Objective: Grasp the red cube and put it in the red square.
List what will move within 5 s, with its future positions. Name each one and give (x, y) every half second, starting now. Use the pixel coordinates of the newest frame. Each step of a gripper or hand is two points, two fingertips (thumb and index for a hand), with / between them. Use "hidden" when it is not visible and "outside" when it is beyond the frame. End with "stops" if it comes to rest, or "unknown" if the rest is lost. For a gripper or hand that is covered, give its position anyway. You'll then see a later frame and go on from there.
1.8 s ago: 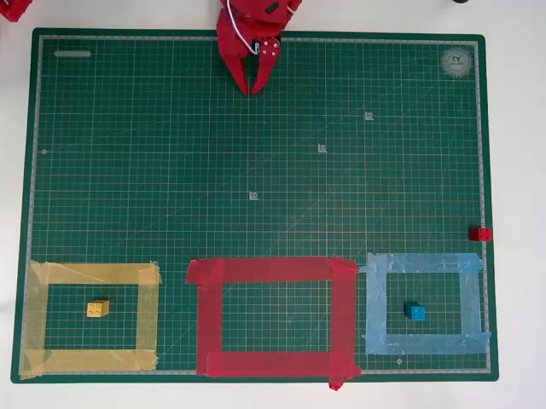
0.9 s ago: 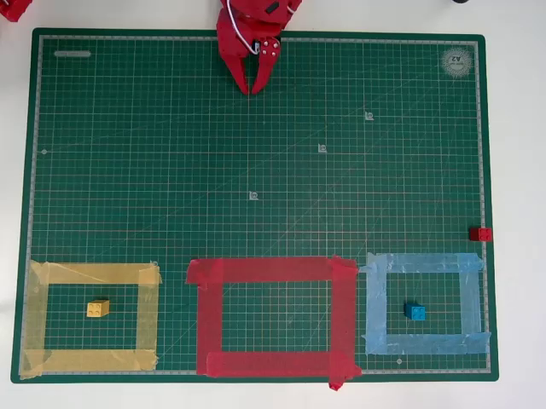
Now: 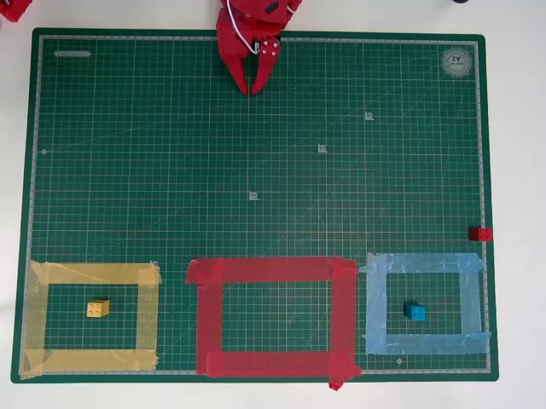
human hand: outside outside (62, 119)/(118, 117) (100, 173)/(157, 167) (112, 188)/(172, 180) (116, 193)/(179, 183) (118, 195)/(184, 184) (122, 199)/(189, 186) (125, 204)/(189, 193) (130, 204)/(195, 191) (135, 204)/(199, 191)
gripper: (249, 94)/(251, 94) (356, 124)/(358, 122) (476, 168)/(478, 165) (482, 218)/(486, 214) (506, 237)/(514, 230) (497, 238)/(512, 227) (482, 239)/(504, 224) (474, 239)/(499, 222) (478, 242)/(503, 224) (471, 248)/(495, 230) (472, 247)/(495, 229)

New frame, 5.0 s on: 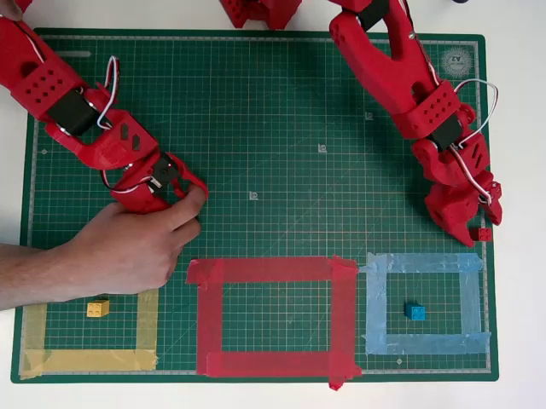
red cube: (481, 233) (481, 233) (481, 233) (481, 233) (480, 234) (477, 237) (468, 237) (366, 260) (263, 284) stops
human hand: (135, 204)/(199, 191) (136, 208)/(200, 194) (135, 211)/(196, 198) (133, 213)/(192, 201) (133, 214)/(188, 203) (116, 215)/(163, 204) (38, 201)/(98, 187) outside outside outside outside
gripper: (472, 247)/(495, 229) (474, 249)/(497, 231) (477, 251)/(497, 235) (475, 252)/(495, 237) (475, 252)/(491, 239) (470, 251)/(478, 244) (487, 249)/(498, 242) (318, 288)/(330, 287) (258, 293)/(269, 294) stops

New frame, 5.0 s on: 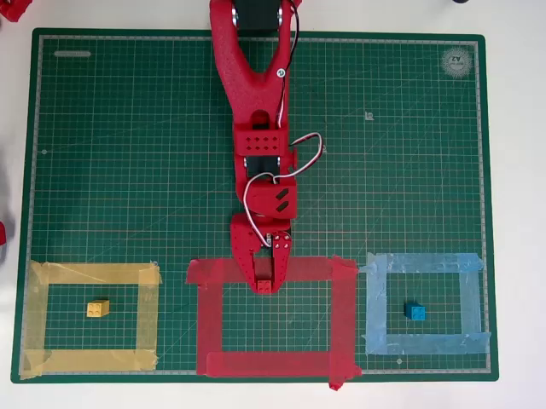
red cube: (264, 286) (265, 296) stops
gripper: (259, 295)/(269, 295) (260, 305)/(271, 305) (260, 309)/(271, 309) (260, 309)/(280, 309) (234, 275)/(261, 277) (252, 153)/(258, 153) (252, 98)/(254, 98) (250, 93)/(252, 93) stops

